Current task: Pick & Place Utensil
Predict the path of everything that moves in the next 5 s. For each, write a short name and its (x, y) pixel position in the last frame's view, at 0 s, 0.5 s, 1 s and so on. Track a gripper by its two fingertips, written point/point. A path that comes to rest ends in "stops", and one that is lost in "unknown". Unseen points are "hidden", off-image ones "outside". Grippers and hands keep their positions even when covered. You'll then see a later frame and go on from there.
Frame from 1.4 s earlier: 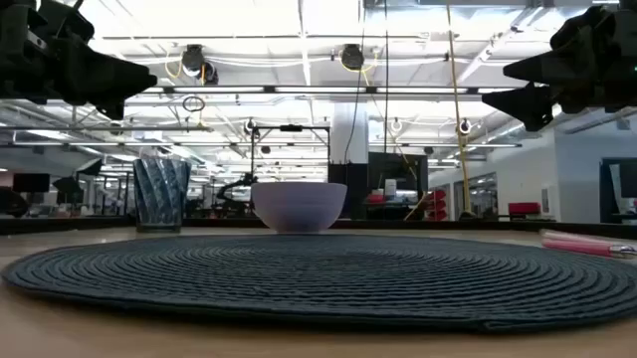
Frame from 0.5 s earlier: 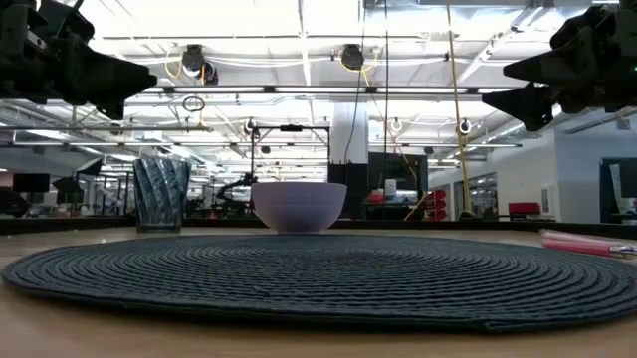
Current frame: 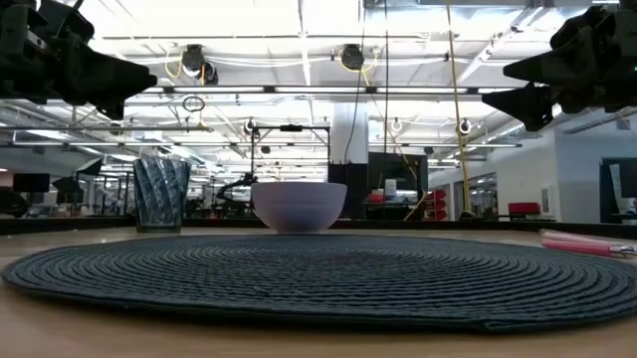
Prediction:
robot's left gripper: (155, 79)/(147, 72) (155, 79)/(147, 72) (155, 79)/(147, 72) (155, 79)/(147, 72) (155, 79)/(147, 72) (155, 79)/(147, 72) (155, 79)/(147, 72) (155, 77)/(147, 71) (155, 78)/(147, 70) (153, 37)/(146, 26) (189, 15)/(184, 6)
robot's right gripper: (504, 91)/(485, 114) (504, 92)/(485, 114) (504, 92)/(485, 114) (504, 92)/(485, 114) (504, 92)/(485, 114) (504, 91)/(485, 114) (504, 92)/(485, 115) (504, 91)/(485, 114) (504, 91)/(485, 114) (493, 84)/(483, 107) (487, 69)/(486, 93)

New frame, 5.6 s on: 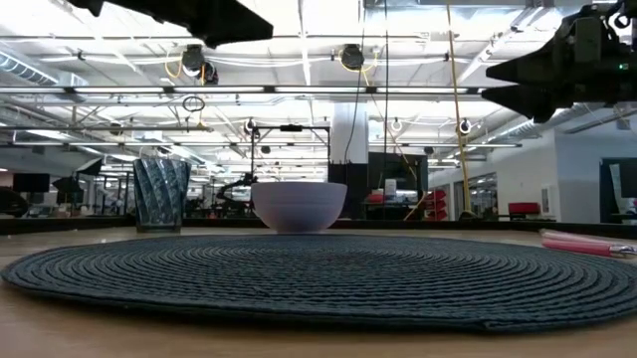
lavender bowl: (299, 206) (299, 206) (299, 206) (299, 206) (299, 206) (299, 206) (284, 204) (275, 197) (286, 164) (278, 135) (260, 137)
robot's left gripper: (272, 32)/(272, 28) (264, 121)/(263, 121) (271, 139)/(270, 140) (272, 155)/(270, 157) (275, 163)/(268, 170) (277, 186)/(271, 192) (271, 203)/(268, 206) (267, 204)/(267, 204) (278, 156)/(278, 156) (257, 120)/(256, 120) (234, 171)/(233, 171)
robot's right gripper: (487, 90)/(484, 107) (508, 45)/(487, 67) (514, 51)/(481, 76) (480, 40)/(452, 59) (478, 43)/(449, 60) (479, 43)/(448, 60) (478, 44)/(448, 61) (479, 46)/(448, 63) (482, 54)/(451, 70) stops

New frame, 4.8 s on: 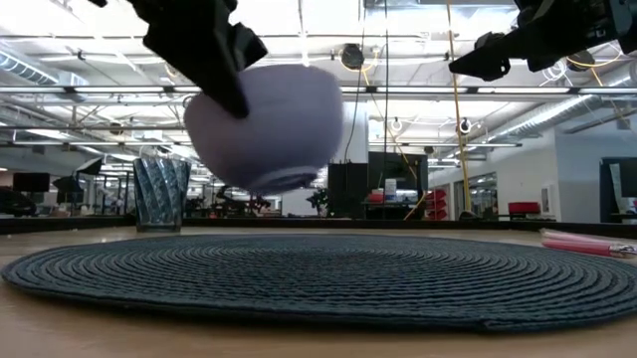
lavender bowl: (265, 127) (254, 153) (238, 171) (229, 175) (236, 176) (240, 180) (241, 189) stops
robot's left gripper: (244, 119)/(243, 119) (229, 183)/(228, 183) (214, 163)/(214, 163) (197, 167)/(195, 167) (219, 159)/(219, 159) (209, 168)/(209, 168) (215, 168)/(202, 164) (236, 136)/(218, 129) (199, 75)/(187, 74) (178, 17)/(176, 18) (160, 92)/(160, 85)
robot's right gripper: (482, 54)/(451, 70) (482, 54)/(451, 70) (482, 54)/(451, 70) (482, 54)/(451, 70) (482, 54)/(451, 70) (482, 55)/(451, 71) (482, 54)/(451, 71) (483, 56)/(451, 72) (491, 90)/(459, 103) (475, 52)/(446, 71) (460, 39)/(440, 60)

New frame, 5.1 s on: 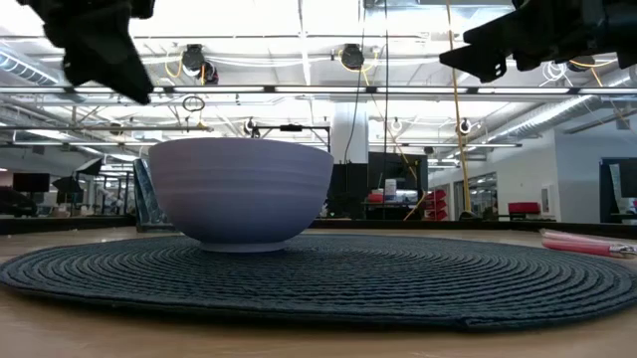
orange-handled spoon: hidden hidden hidden hidden hidden hidden hidden hidden hidden (3, 243) (5, 229)
robot's left gripper: (149, 103)/(151, 93) outside/(10, 148) outside outside outside outside outside outside outside outside outside
robot's right gripper: (461, 40)/(440, 60) (469, 73)/(448, 93) (468, 67)/(446, 85) (469, 72)/(447, 87) (470, 74)/(447, 90) (470, 75)/(447, 90) (470, 75)/(447, 90) (472, 82)/(449, 97) stops

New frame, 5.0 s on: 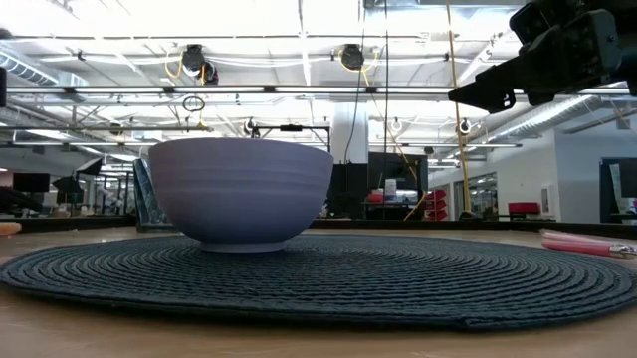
orange-handled spoon: (5, 229) (14, 187) (79, 126) (143, 64) (180, 44) (204, 39) (255, 21) (254, 43) (253, 64) (251, 83) (250, 90)
robot's left gripper: outside outside (103, 74)/(107, 71) (173, 6)/(176, 1) (194, 20)/(198, 16) (225, 12)/(229, 8) outside outside (290, 6)/(290, 1) (268, 39)/(267, 35) (280, 38)/(277, 32)
robot's right gripper: (472, 83)/(449, 98) (472, 82)/(449, 98) (470, 75)/(447, 92) (468, 64)/(446, 85) (466, 54)/(445, 77) (466, 55)/(445, 78) (466, 55)/(445, 78) (468, 63)/(446, 86) (467, 61)/(446, 84) (465, 51)/(444, 76) (465, 50)/(444, 75)

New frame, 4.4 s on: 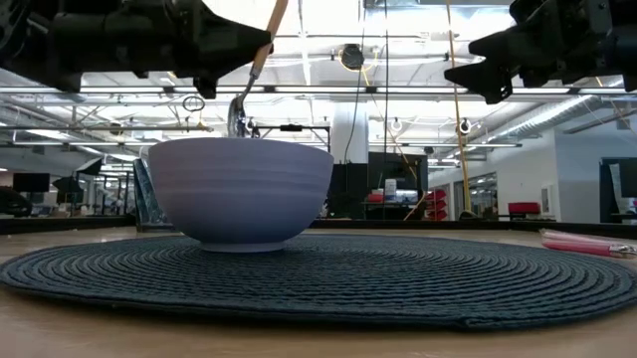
orange-handled spoon: (252, 82) (250, 89) (248, 96) (247, 103) (228, 80) (170, 30) (189, 44) (233, 70) (261, 99) (260, 131) (256, 152)
robot's left gripper: (270, 41)/(269, 37) (279, 38)/(277, 32) (281, 43)/(278, 38) (263, 67)/(260, 63) (241, 37)/(237, 32) outside outside (270, 29)/(268, 24) (272, 59)/(272, 54) (282, 90)/(284, 85) (267, 125)/(271, 120)
robot's right gripper: (465, 51)/(444, 76) (465, 50)/(444, 75) (465, 54)/(445, 79) (465, 57)/(445, 81) (465, 55)/(445, 80) (464, 45)/(444, 72) (463, 35)/(443, 64) (463, 36)/(443, 66) (463, 39)/(443, 69) (464, 43)/(443, 71) (464, 49)/(444, 76)

